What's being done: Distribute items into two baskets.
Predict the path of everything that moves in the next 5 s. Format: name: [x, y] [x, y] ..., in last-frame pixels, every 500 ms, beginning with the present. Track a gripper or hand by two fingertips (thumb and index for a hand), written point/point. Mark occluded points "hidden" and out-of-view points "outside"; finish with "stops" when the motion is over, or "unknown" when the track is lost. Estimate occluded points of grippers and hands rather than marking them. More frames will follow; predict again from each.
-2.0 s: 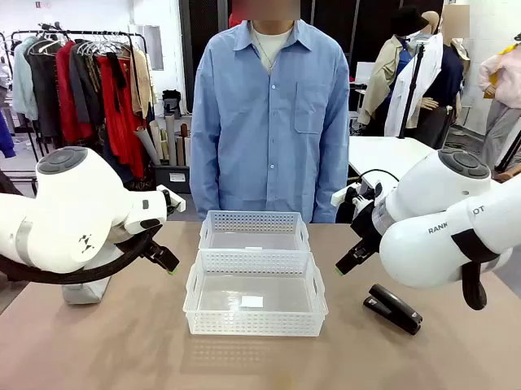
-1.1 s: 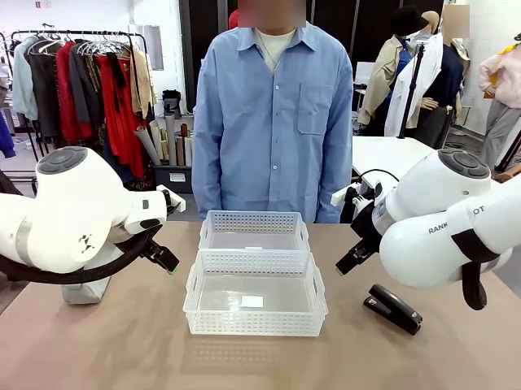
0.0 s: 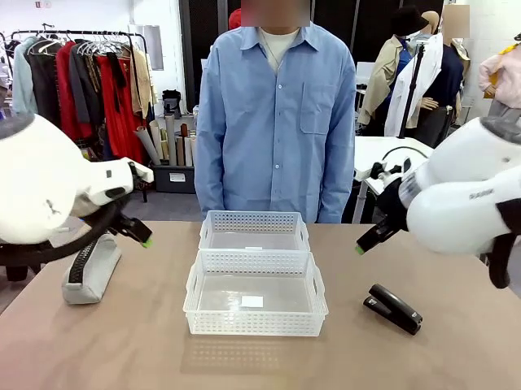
hand on the left: outside outside outside [237, 121]/[230, 127] [166, 159]/[128, 154] [158, 211]/[118, 218] [159, 212]/[119, 220] [157, 214]/[116, 221] [158, 213]/[118, 221] [164, 211]/[124, 217] [168, 209]/[129, 214]
robot's left gripper: [148, 245]/[120, 233] [95, 205]/[69, 194] [34, 193]/[6, 184] [10, 185]/outside [14, 187]/outside [14, 187]/outside [14, 187]/outside [15, 187]/outside [49, 189]/[20, 184] [70, 201]/[42, 195] [85, 217]/[53, 213]
robot's right gripper: [384, 236]/[358, 251] [423, 210]/[400, 218] [476, 197]/[456, 199] [507, 197]/[489, 198] [519, 201]/[501, 201] stops

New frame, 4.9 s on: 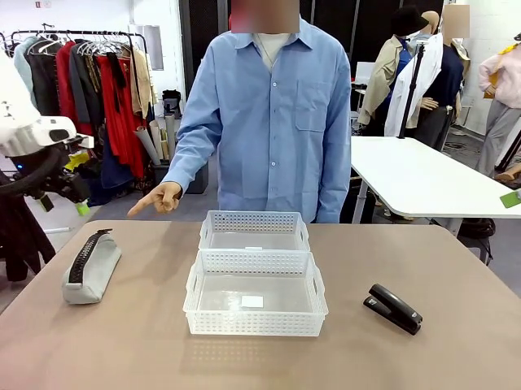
gray zippered pencil pouch: [91, 269] [91, 269] [91, 269] [91, 269] [91, 269] [91, 269] [91, 269] [89, 258] [82, 232] [71, 200] [61, 183]
hand on the left: [168, 209]/[129, 214] [168, 209]/[129, 214] [168, 209]/[129, 214] [169, 210]/[131, 216] [170, 210]/[132, 218] [192, 209]/[169, 211] [209, 207]/[195, 206] outside outside outside outside
robot's left gripper: [82, 214]/[50, 209] [92, 231]/[58, 228] [96, 250]/[62, 247] [98, 271]/[64, 268] [100, 274]/[69, 272] [93, 275]/[79, 273] [87, 274]/[85, 274] [87, 274]/[85, 274] [81, 251]/[79, 251] [62, 203]/[62, 202] [52, 190]/[52, 189]

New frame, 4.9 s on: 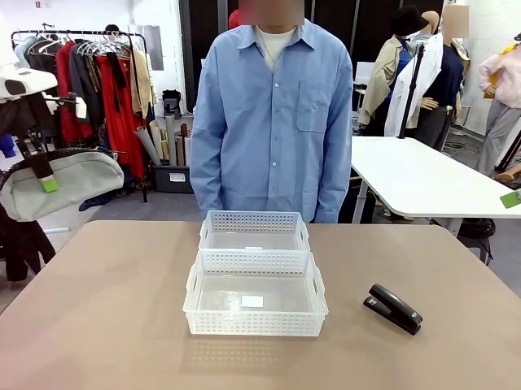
gray zippered pencil pouch: [61, 183] [61, 183] [62, 184] [62, 184] [62, 184] [62, 184] [76, 184] [89, 184] [110, 187] [130, 190] [148, 195]
hand on the left: outside outside [252, 192]/[247, 197] [278, 151]/[273, 154] [271, 186]/[256, 199] [270, 180]/[256, 193] [269, 179]/[255, 191] [268, 178]/[253, 190] [271, 181]/[257, 193] [273, 183]/[259, 194] [276, 158]/[258, 151]
robot's left gripper: [52, 190]/[52, 189] [53, 191]/[53, 190] [53, 191]/[52, 190] [53, 191]/[52, 190] [53, 191]/[52, 190] [53, 191]/[52, 190] [54, 191]/[53, 190] [77, 191]/[77, 190] [102, 194]/[102, 193] [122, 196]/[122, 195] [140, 200]/[141, 199]

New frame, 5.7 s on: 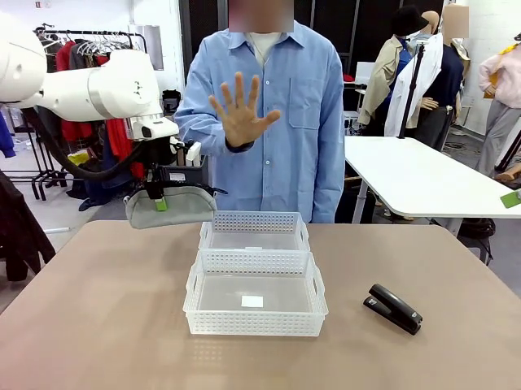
gray zippered pencil pouch: [171, 205] [121, 188] [82, 193] [55, 195] [54, 195] [54, 195] [54, 195] [54, 195] [60, 204] [68, 214] [97, 234]
hand on the left: [279, 114]/[256, 76] [273, 117]/[247, 83] [272, 119]/[248, 87] [272, 122]/[251, 91] [277, 137]/[260, 119] [282, 155]/[271, 152] [280, 205]/[262, 227] [275, 205]/[257, 233] stops
robot's left gripper: [163, 210]/[163, 209] [117, 193]/[117, 192] [45, 201]/[46, 200] [44, 201]/[45, 201] [44, 201]/[45, 200] [44, 201]/[45, 200] [44, 201]/[45, 200] [44, 201]/[45, 200] [46, 202]/[47, 201] [60, 221]/[61, 220] [90, 244]/[92, 242]

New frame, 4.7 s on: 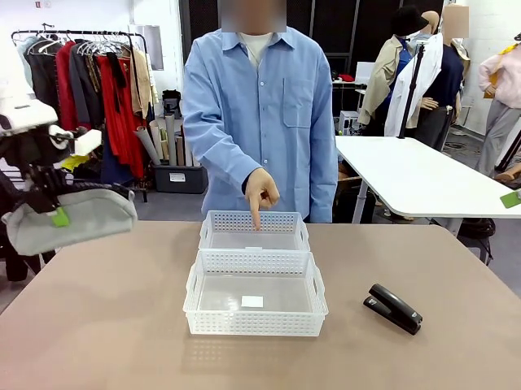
gray zippered pencil pouch: [71, 219] [112, 238] [146, 237] [187, 240] [216, 244] [235, 260] [240, 274] [250, 284] [257, 294] [256, 299] [254, 302]
hand on the left: [274, 203]/[258, 229] [275, 205]/[258, 231] [279, 204]/[262, 230] [282, 206]/[264, 231] [282, 206]/[264, 231] [282, 208]/[264, 232] [282, 210]/[265, 233] [260, 193]/[249, 202] outside outside outside
robot's left gripper: [63, 225]/[64, 224] [104, 246]/[105, 244] [136, 242]/[137, 241] [178, 243]/[179, 242] [207, 248]/[208, 247] [226, 264]/[227, 263] [231, 277]/[232, 275] [242, 285]/[243, 284] [248, 296]/[249, 294] [250, 300]/[250, 297] [248, 300]/[251, 285]

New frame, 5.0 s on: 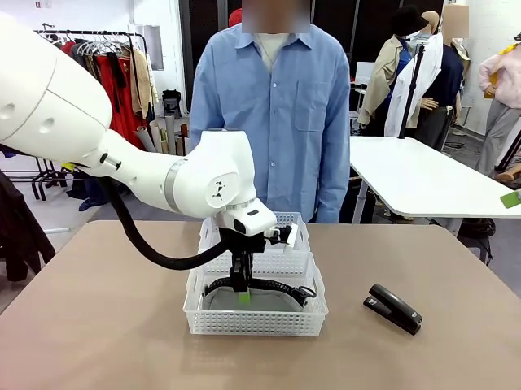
hand on the right: outside outside outside outside outside outside outside [329, 177]/[335, 178] [349, 171]/[365, 175] [352, 228]/[379, 244] [346, 238]/[374, 258]
robot's left gripper: [248, 300]/[251, 285] [236, 270]/[241, 245] [232, 269]/[237, 245] [232, 269]/[238, 245] [227, 260]/[230, 236] [151, 206]/[146, 188] [52, 199]/[38, 186] [12, 193]/outside stops

